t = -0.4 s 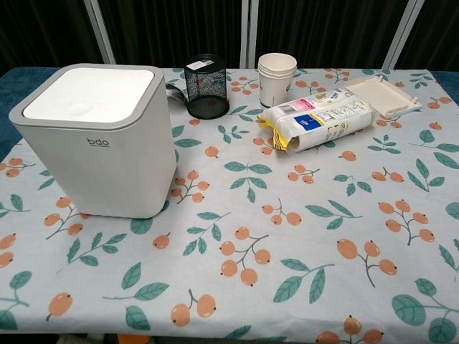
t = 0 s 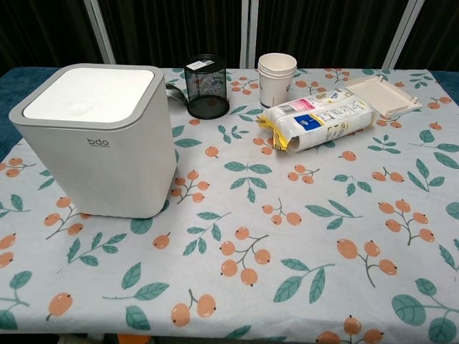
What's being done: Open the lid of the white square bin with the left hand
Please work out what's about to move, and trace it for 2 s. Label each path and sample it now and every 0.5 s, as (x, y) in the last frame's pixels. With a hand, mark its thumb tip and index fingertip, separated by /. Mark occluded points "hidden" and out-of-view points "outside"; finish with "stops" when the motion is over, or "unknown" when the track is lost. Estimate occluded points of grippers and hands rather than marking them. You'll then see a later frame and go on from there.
white square bin with lid: (100, 138) (100, 138) (103, 137) (101, 135) (103, 117)
left black robot hand: outside outside (22, 180)/(90, 108) (4, 150)/(70, 60) outside

